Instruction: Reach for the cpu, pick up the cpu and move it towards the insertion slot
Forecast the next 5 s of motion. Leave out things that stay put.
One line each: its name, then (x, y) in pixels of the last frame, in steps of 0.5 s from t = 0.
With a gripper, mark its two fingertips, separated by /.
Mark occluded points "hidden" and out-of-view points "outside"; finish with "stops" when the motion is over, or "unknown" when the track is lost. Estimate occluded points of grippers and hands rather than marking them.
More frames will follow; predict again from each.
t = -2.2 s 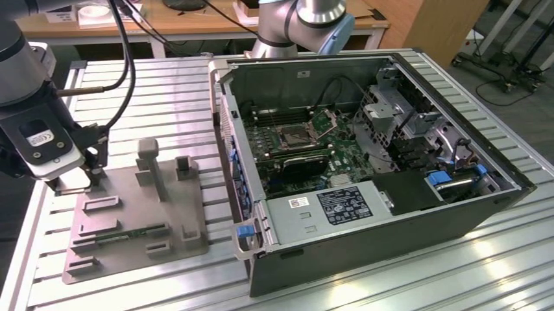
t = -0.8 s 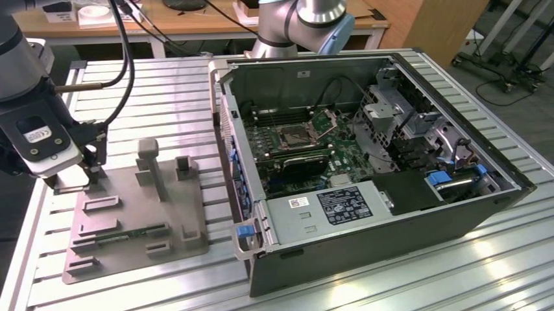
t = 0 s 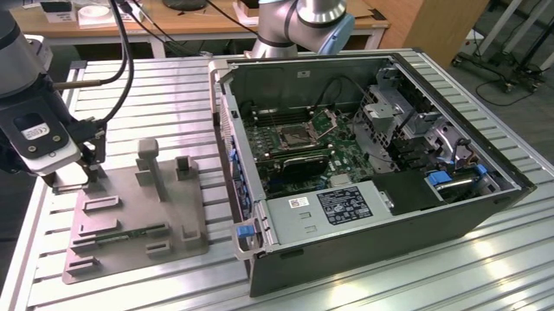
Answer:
square silver cpu: (71, 177) (70, 176) (70, 176) (69, 176) (69, 175) (67, 172) (65, 169) (64, 165) (61, 162) (60, 160) (59, 158)
gripper: (121, 210)/(89, 215) (121, 210)/(89, 214) (120, 209)/(88, 214) (120, 209)/(88, 213) (120, 208)/(88, 213) (119, 206)/(87, 211) (118, 204)/(85, 208) (117, 201)/(83, 205) (116, 198)/(82, 203) stops

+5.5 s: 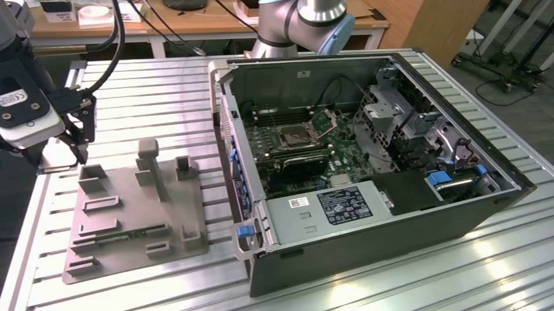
square silver cpu: (58, 157) (58, 157) (57, 156) (55, 152) (52, 149) (49, 145) (47, 141) (44, 138) (42, 136) (40, 133) (38, 131)
gripper: (114, 195)/(80, 199) (114, 195)/(80, 199) (114, 194)/(79, 198) (112, 192)/(78, 196) (111, 189)/(76, 193) (110, 186)/(74, 190) (108, 183)/(72, 187) (107, 180)/(70, 185) (106, 178)/(69, 182) stops

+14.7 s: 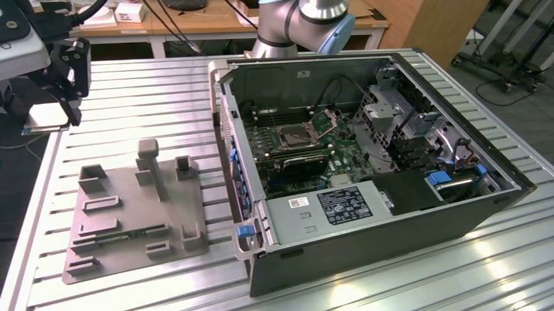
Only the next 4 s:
square silver cpu: (47, 117) (45, 115) (44, 113) (48, 111) (54, 110) (61, 108) (67, 108) (73, 107) (75, 107)
gripper: (113, 163)/(75, 167) (113, 162)/(75, 167) (112, 160)/(73, 164) (111, 158)/(72, 162) (114, 157)/(75, 161) (126, 156)/(87, 160) (132, 155)/(94, 159) (135, 154)/(98, 158) (138, 154)/(100, 158)

